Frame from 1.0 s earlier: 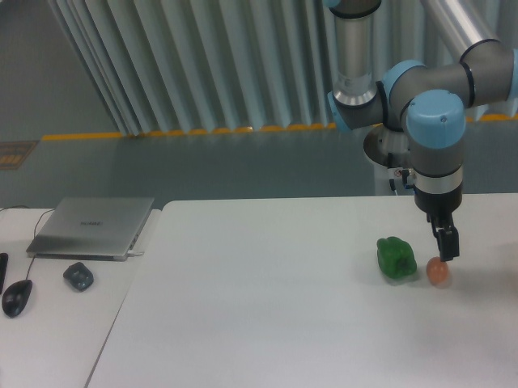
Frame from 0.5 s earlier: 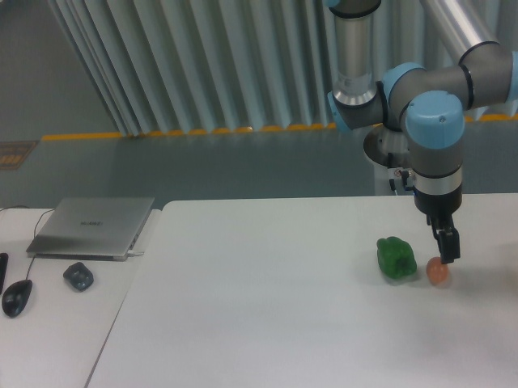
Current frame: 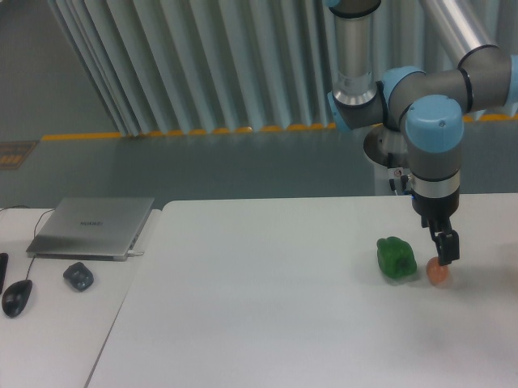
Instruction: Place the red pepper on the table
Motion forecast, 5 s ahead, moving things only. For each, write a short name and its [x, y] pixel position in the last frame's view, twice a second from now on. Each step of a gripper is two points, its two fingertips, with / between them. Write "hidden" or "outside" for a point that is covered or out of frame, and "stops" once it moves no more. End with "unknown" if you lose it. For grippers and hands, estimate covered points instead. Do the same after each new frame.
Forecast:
gripper: [446, 262]/[430, 227] [448, 275]/[426, 244] [504, 280]/[475, 251] outside outside outside outside outside outside outside outside

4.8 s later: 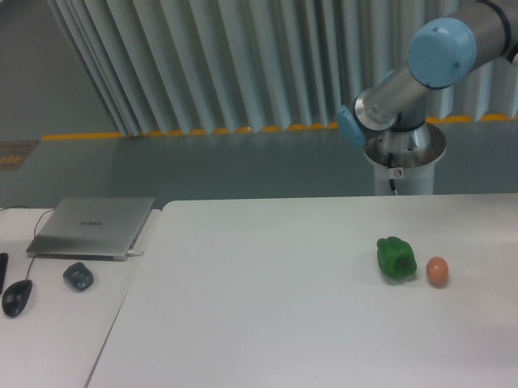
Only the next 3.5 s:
red pepper: hidden hidden hidden [516, 296] [464, 296] [421, 299] [412, 306] [416, 311]
gripper: outside outside outside outside [463, 310]/[445, 293] [433, 312]/[419, 294] [424, 320]/[410, 301] [432, 325]/[406, 292]

